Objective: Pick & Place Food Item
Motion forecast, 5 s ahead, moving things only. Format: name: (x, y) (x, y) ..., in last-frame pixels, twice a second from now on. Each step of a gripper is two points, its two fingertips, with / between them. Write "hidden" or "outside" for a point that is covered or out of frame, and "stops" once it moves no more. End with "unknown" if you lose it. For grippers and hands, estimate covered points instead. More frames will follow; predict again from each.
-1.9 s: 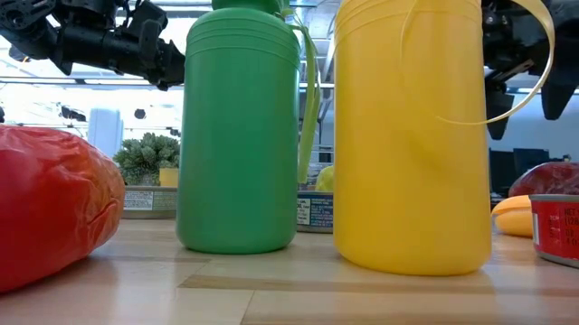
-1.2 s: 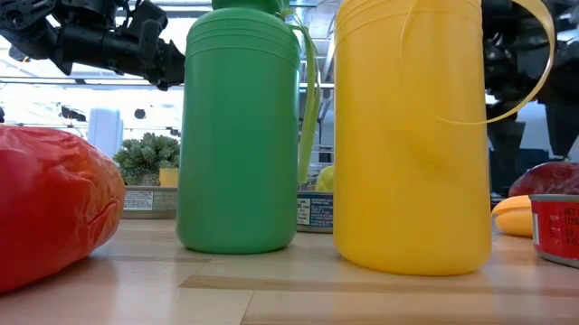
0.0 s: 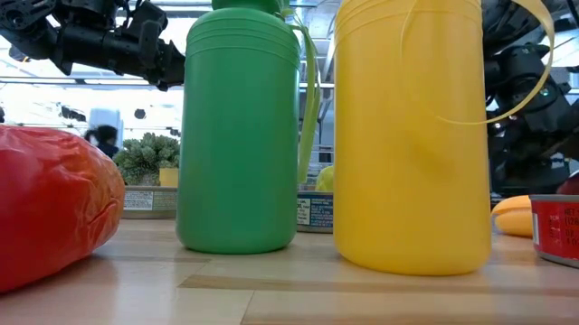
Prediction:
dark red fruit: (575, 193) (564, 172) (515, 120) (465, 87) hidden hidden hidden hidden hidden hidden hidden
robot's right gripper: outside/(576, 217) outside/(567, 199) (496, 106)/(477, 128) (408, 64)/(405, 72) (379, 62)/(384, 61) (381, 74)/(392, 70) (363, 126)/(370, 123) (359, 143)/(366, 143) (358, 144)/(365, 143) (358, 144)/(366, 144) (359, 130)/(368, 126)

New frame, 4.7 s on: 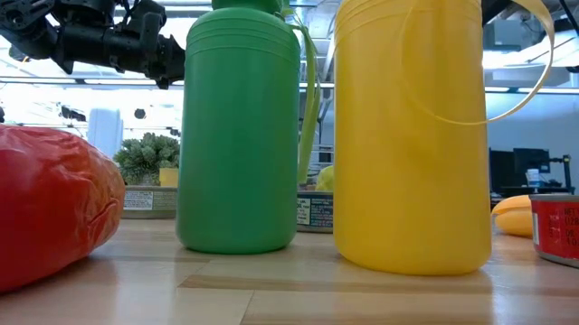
robot's right gripper: (360, 146)/(369, 143) (359, 104)/(368, 102) (376, 72)/(387, 77) (378, 73)/(387, 80) (381, 79)/(386, 81) (383, 103)/(384, 103) (370, 110)/(371, 110) (385, 98)/(386, 99) (400, 86)/(401, 86) (401, 85)/(401, 86) (404, 95)/(405, 96)

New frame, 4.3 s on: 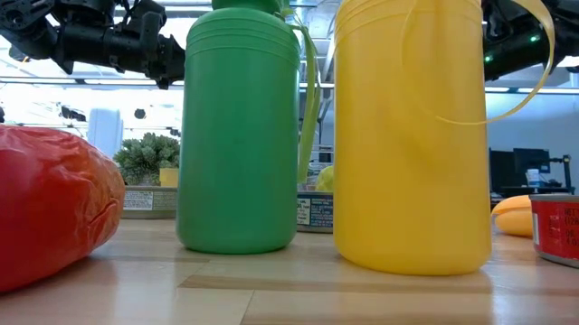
robot's left gripper: (212, 67)/(212, 67) (212, 67)/(212, 67) (212, 67)/(212, 67) (213, 53)/(213, 53) (230, 59)/(229, 59) (231, 66)/(231, 65) (231, 65)/(231, 65) (231, 64)/(231, 64) (228, 54)/(228, 54) (227, 48)/(223, 43) (232, 52)/(217, 36)
robot's right gripper: (400, 84)/(401, 84) (402, 91)/(403, 91) (404, 95)/(405, 96) (403, 93)/(404, 94) (400, 85)/(400, 86) (402, 89)/(402, 90) (423, 74)/(423, 75) (438, 72)/(439, 73) (440, 83)/(440, 84) stops

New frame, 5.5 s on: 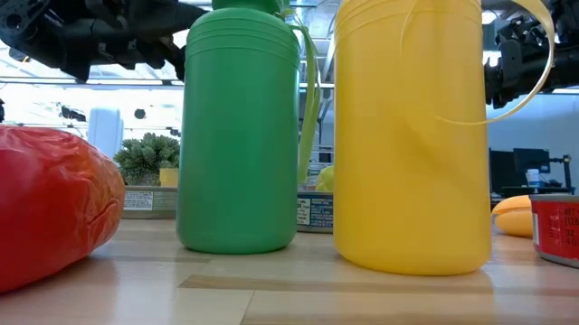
green water bottle: (240, 123) (240, 123) (240, 123) (242, 122) (247, 121) (253, 120) stops
robot's left gripper: (231, 46)/(208, 19) (256, 28)/outside outside outside outside outside outside outside outside outside outside
robot's right gripper: (440, 83)/(440, 84) (440, 83)/(440, 84) (440, 85)/(441, 86) (441, 88)/(441, 89) (441, 90)/(442, 91) (442, 93)/(442, 94) stops

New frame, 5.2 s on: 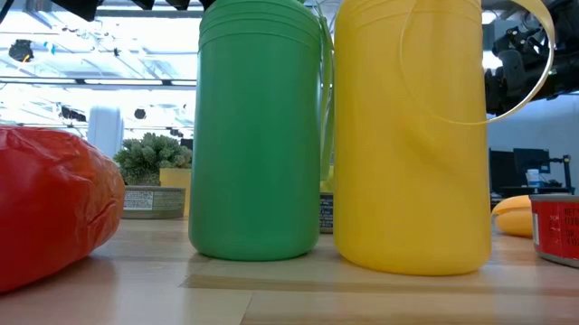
green water bottle: (257, 120) (257, 120) (265, 119) (260, 100) (255, 80) (252, 75) (252, 89) (251, 125) (251, 148) (251, 165) (248, 165)
robot's left gripper: outside outside outside outside outside outside (249, 27)/(251, 24) (250, 71)/(253, 70) (251, 101)/(255, 100) (252, 114)/(256, 113) (249, 111)/(261, 108)

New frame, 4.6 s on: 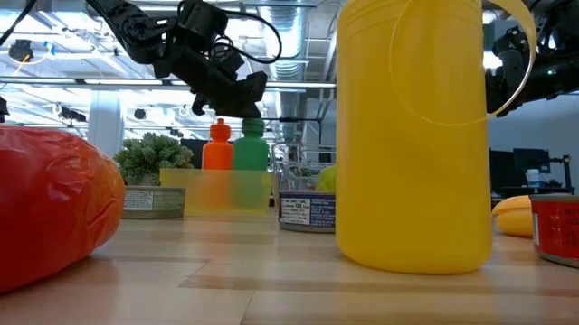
robot's left gripper: (251, 114)/(256, 113) (248, 107)/(262, 104) (244, 69)/(261, 59) (267, 11)/outside (290, 13)/outside (318, 3)/outside outside outside outside outside outside

